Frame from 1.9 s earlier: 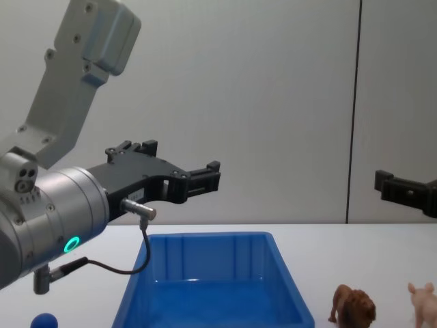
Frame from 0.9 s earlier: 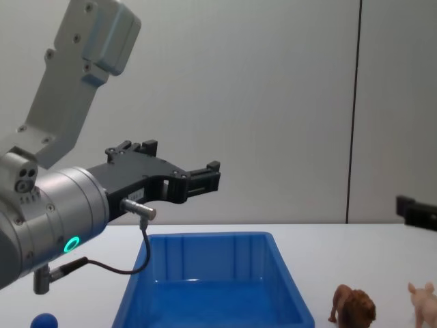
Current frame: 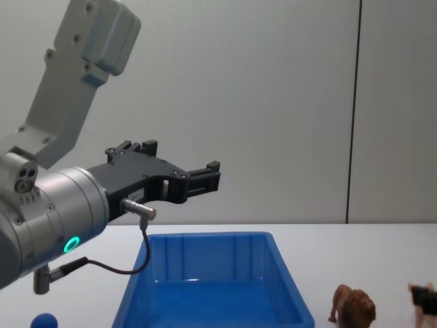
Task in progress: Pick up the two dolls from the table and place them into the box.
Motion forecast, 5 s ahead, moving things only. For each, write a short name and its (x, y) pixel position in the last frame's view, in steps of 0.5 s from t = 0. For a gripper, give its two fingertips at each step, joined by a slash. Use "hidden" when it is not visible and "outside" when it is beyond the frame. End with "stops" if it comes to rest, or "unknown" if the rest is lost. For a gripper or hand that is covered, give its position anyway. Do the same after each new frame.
pink toy pig: (427, 310) (426, 309) (426, 308) (414, 269) (368, 216) (280, 213) (180, 314) stops
right gripper: (417, 295)/(436, 277) (418, 306)/(436, 291) (419, 318)/(436, 306) (406, 282)/(429, 271) (352, 226)/(378, 217) (274, 206)/(301, 197) (207, 218)/(251, 206) (239, 216)/(288, 201) (289, 230)/(341, 214) (319, 276)/(373, 259) (330, 311)/(381, 293)

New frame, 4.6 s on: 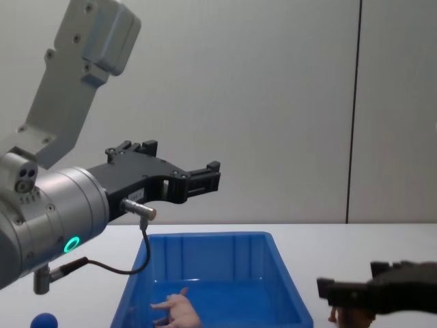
brown toy lion: (353, 310) (353, 310) (345, 291) (323, 242) (293, 221) (232, 300) (197, 320) stops
left gripper: (151, 146)/(214, 167) (151, 146)/(214, 167) (151, 146)/(214, 167) (151, 146)/(214, 167) (151, 146)/(214, 167) (151, 146)/(214, 167) (151, 146)/(214, 167) (150, 146)/(213, 167) (117, 155)/(180, 179) (67, 198)/(133, 222) (14, 261)/(81, 286)
right gripper: (324, 287)/(378, 269) (331, 311)/(379, 294) (328, 292)/(365, 279) (310, 241)/(345, 229) (285, 199)/(318, 188) (238, 197)/(277, 185) (246, 211)/(298, 195) (302, 217)/(352, 198) (329, 223)/(380, 202) (339, 225)/(390, 203) (344, 226)/(395, 204)

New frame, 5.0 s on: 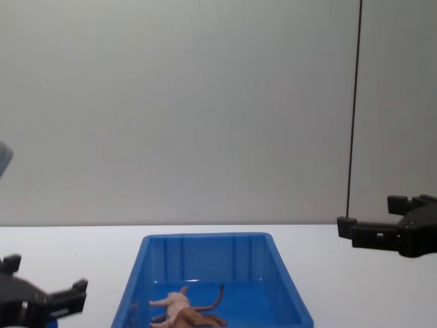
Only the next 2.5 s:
blue round-headed toy: (44, 327) (47, 325) (49, 324) (76, 287) (147, 293) (168, 299)
left gripper: (14, 261)/(81, 286) (21, 286)/(74, 303) (28, 312)/(67, 321) (60, 283)/(94, 294) (137, 229)/(180, 250) (190, 202)/(246, 231)

